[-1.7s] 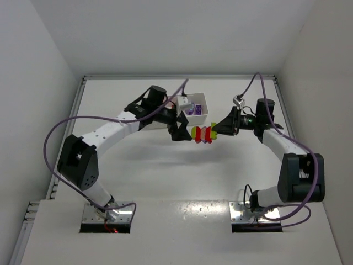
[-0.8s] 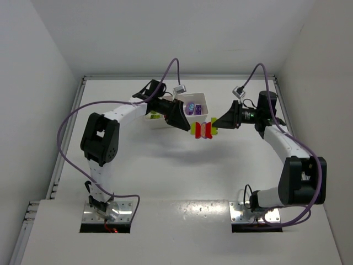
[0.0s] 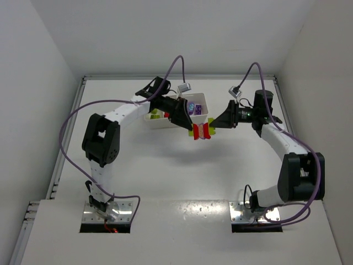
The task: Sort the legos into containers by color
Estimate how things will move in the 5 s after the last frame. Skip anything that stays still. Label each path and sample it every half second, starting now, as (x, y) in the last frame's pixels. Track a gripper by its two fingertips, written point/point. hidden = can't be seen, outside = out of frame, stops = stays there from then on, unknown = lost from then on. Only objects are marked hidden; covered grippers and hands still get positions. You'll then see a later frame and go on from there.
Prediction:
small lime green lego: (191, 131) (173, 121) (155, 110) (153, 112) stops
red curved lego: (196, 131) (199, 130) (202, 129) (201, 128) (197, 126) (193, 126) (191, 128) (184, 127) (164, 116) (142, 105) (134, 105)
purple and pink oval lego: (201, 131) (204, 130) (207, 129) (206, 127) (202, 125) (198, 125) (196, 126) (189, 125) (167, 112) (144, 99) (136, 99)
red curved lego: (206, 131) (209, 130) (212, 129) (212, 127) (207, 125) (204, 124) (201, 125) (194, 123) (171, 110) (147, 96) (139, 95)
lime green lego: (211, 126) (214, 125) (217, 124) (217, 123) (212, 121) (209, 120) (210, 118) (214, 116) (199, 106) (169, 99) (156, 110)
robot's left gripper: (194, 128)/(193, 129) (178, 119)/(177, 120) (157, 102)/(163, 104) (152, 102)/(165, 106) (188, 114)/(188, 118) (193, 118)/(191, 122) (194, 122)/(194, 124) (180, 123)/(180, 125) (166, 112)/(167, 114) (131, 98)/(135, 100) (128, 99)/(132, 100)
robot's right gripper: (210, 124)/(210, 124) (216, 123)/(216, 123) (216, 122)/(216, 123) (216, 121)/(216, 121) (211, 119)/(211, 119) (207, 118)/(207, 118) (205, 117)/(206, 117) (216, 113)/(217, 113) (203, 103)/(204, 103) (159, 99)/(161, 99) (151, 102)/(159, 102)

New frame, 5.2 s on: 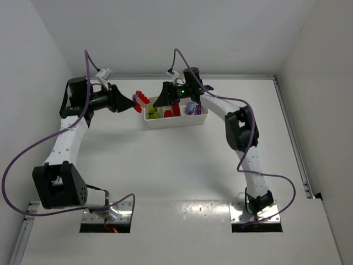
red curved lego: (137, 107) (165, 118) (179, 126) (180, 127) (181, 128) (174, 110) (171, 109) (168, 112) stops
purple and pink oval lego: (139, 101) (169, 114) (184, 123) (186, 124) (187, 125) (198, 119) (202, 118) (202, 116) (198, 116) (196, 117) (194, 121)
red curved lego: (142, 98) (174, 112) (189, 122) (191, 123) (192, 123) (203, 118) (208, 117) (208, 116) (204, 115) (201, 116) (201, 114)
robot's left gripper: (133, 102)/(137, 103) (167, 114)/(167, 116) (180, 121)/(180, 123) (181, 122)/(180, 123) (180, 123)/(180, 125) (170, 105)/(174, 108) (168, 101)/(176, 104) (182, 100)/(188, 105) (193, 112)/(192, 118) (195, 112)/(195, 117) (193, 116)/(193, 118)
robot's right gripper: (154, 105)/(161, 104) (187, 118)/(187, 112) (192, 127)/(193, 121) (192, 124)/(192, 121) (192, 124)/(192, 122) (202, 118)/(203, 117) (208, 117)/(209, 116) (208, 115)/(209, 114) (203, 115)/(204, 115) (199, 117)/(200, 116) (201, 114)/(202, 113)

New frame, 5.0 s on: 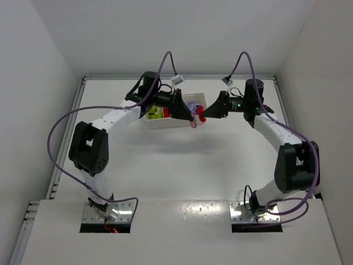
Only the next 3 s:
purple and pink oval lego: (194, 121) (190, 111) (187, 102) (187, 109) (187, 113) stops
red curved lego: (201, 114) (208, 108) (214, 103) (217, 102) (210, 103) (184, 105) (172, 109)
robot's left gripper: (193, 116)/(193, 118) (174, 104)/(178, 106) (182, 94)/(187, 95) (185, 101)/(194, 104) (178, 90)/(193, 94) (128, 82)/(145, 82) (125, 85)/(142, 86)
robot's right gripper: (201, 114)/(202, 113) (215, 103)/(217, 103) (214, 101)/(217, 101) (216, 102)/(219, 101) (211, 103)/(214, 103) (179, 104)/(181, 103) (169, 107)/(177, 105)

